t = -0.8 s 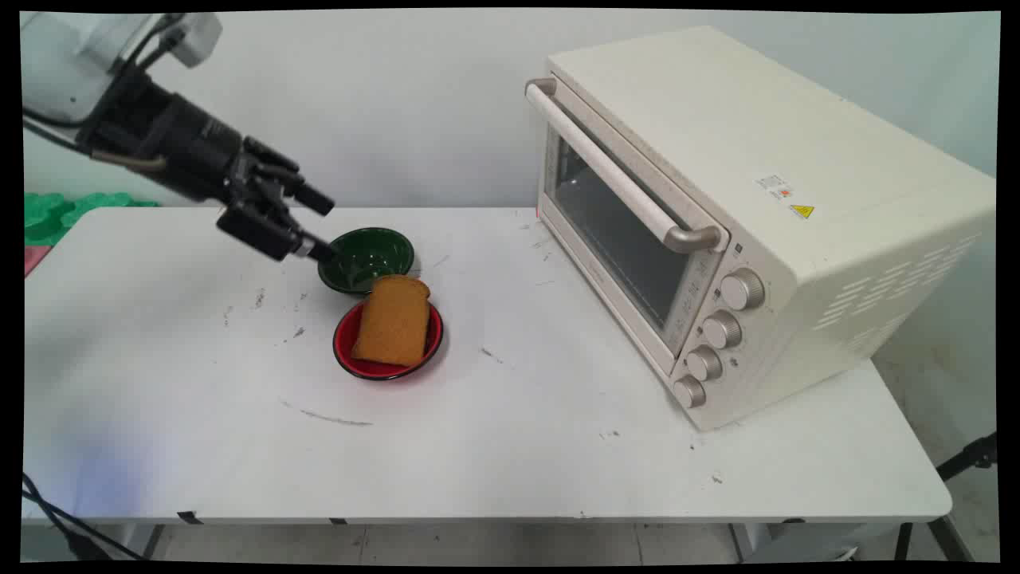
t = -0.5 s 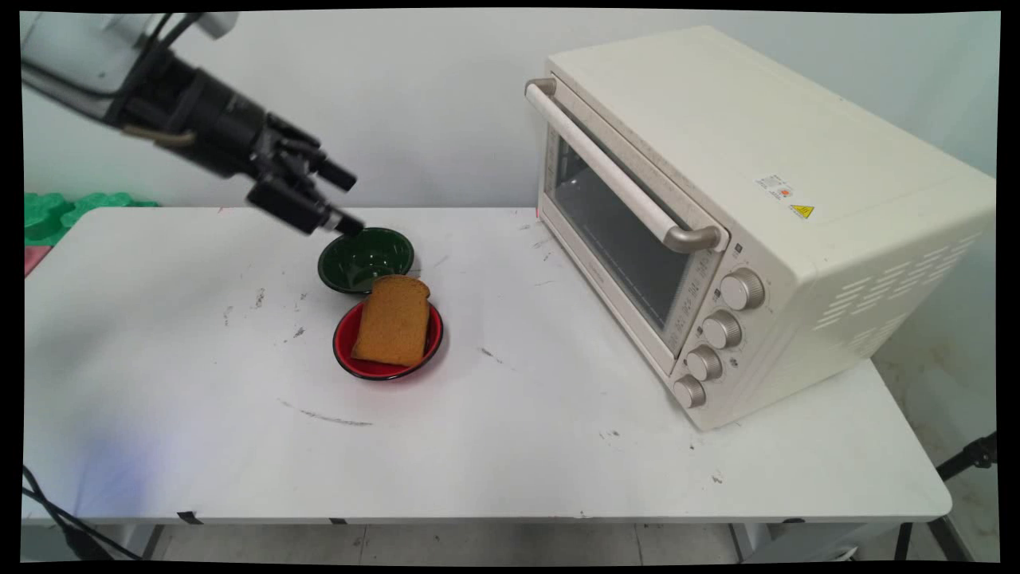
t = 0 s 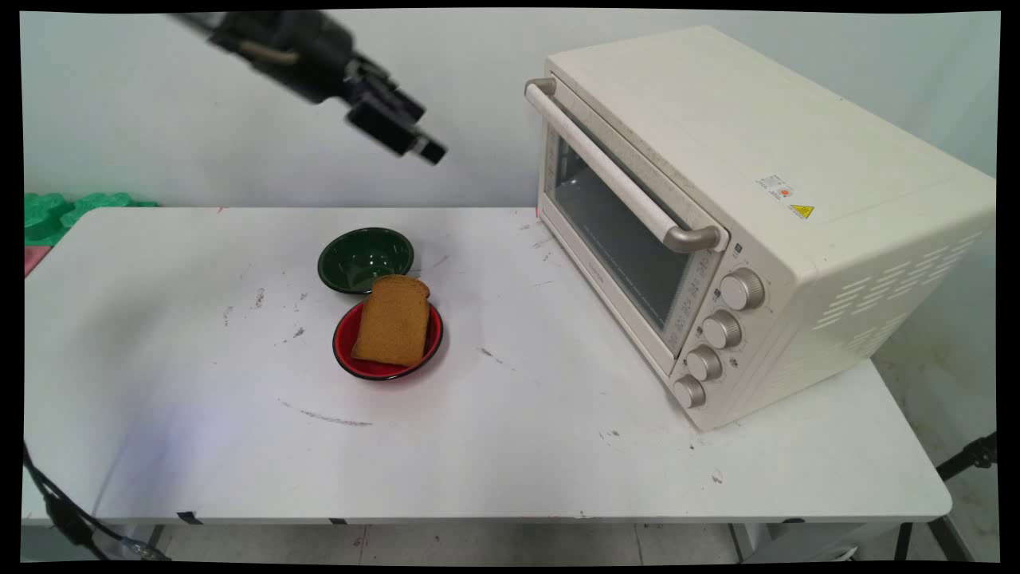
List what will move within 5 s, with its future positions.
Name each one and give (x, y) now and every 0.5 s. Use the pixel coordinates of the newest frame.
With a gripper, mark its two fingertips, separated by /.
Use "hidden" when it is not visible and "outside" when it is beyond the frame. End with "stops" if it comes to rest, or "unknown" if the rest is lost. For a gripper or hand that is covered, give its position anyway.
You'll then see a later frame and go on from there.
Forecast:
toaster oven glass door with handle: (620, 222) (620, 222) (620, 222) (620, 222) (617, 223) (610, 228) (593, 240) (571, 256) (553, 268) (544, 278) (535, 287)
black robot gripper: (441, 156)/(421, 115) (502, 148)/(487, 116) (562, 139)/(552, 117) (605, 135)/(600, 119) (600, 146)/(596, 130) (588, 162)/(585, 146) (558, 189)/(557, 174) (524, 214)/(523, 201) (496, 241)/(499, 230) (481, 262)/(483, 251) (469, 281)/(470, 269)

